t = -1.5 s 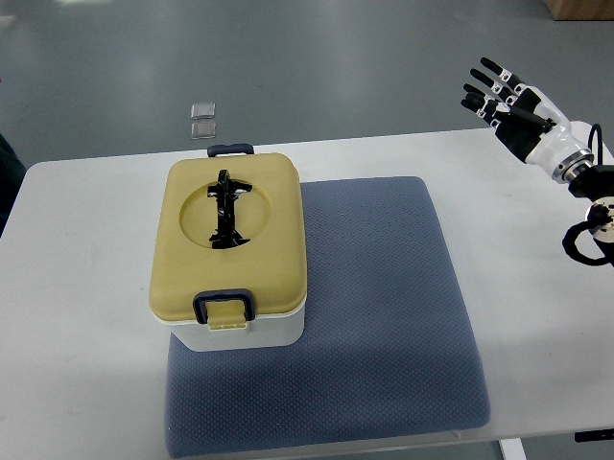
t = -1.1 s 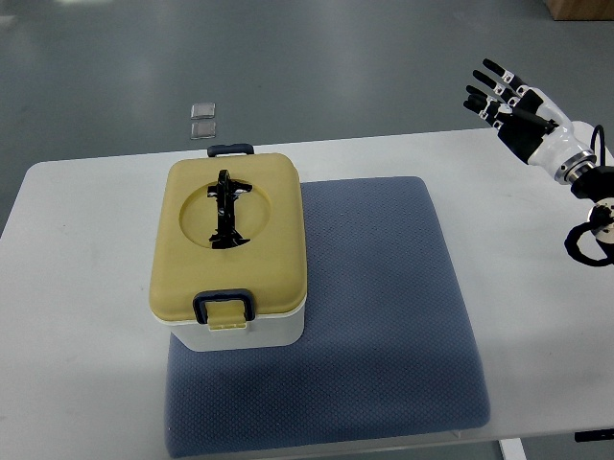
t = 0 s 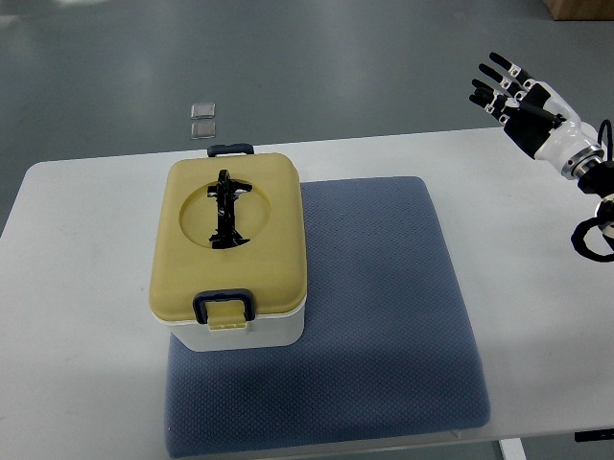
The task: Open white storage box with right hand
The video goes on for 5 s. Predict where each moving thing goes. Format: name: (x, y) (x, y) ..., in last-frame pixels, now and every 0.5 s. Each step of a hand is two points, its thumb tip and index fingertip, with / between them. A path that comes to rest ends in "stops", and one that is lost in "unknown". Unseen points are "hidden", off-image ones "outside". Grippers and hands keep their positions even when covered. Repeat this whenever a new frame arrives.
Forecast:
yellow lid with black handle: (229, 236) (229, 236) (229, 236) (229, 236) (229, 236) (229, 236) (229, 236) (229, 236) (229, 236) (229, 236) (235, 219)
white and black robot hand: (506, 109)/(491, 55) (512, 109)/(497, 53) (517, 99)/(497, 42) (468, 95)/(434, 36) (382, 101)/(329, 39) (297, 106)/(225, 43) (271, 141)/(195, 99) (260, 183)/(184, 168) (251, 199)/(194, 199) (244, 201)/(209, 209) (246, 188)/(219, 199)

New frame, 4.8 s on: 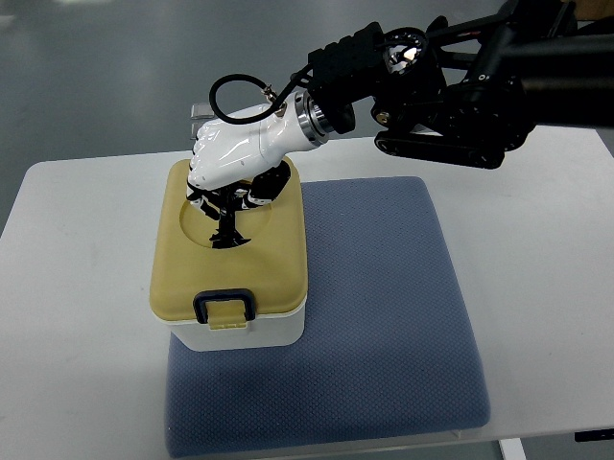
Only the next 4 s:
yellow lid with black handle: (229, 236) (242, 194) (297, 149) (392, 154) (409, 217) (391, 258) (387, 265) stops
white and black robot hand: (240, 204)/(215, 217) (254, 163)/(225, 173) (313, 117)/(282, 121) (415, 125)/(385, 125) (433, 192)/(404, 192) (415, 241)/(373, 231) (409, 207)/(358, 183) outside outside

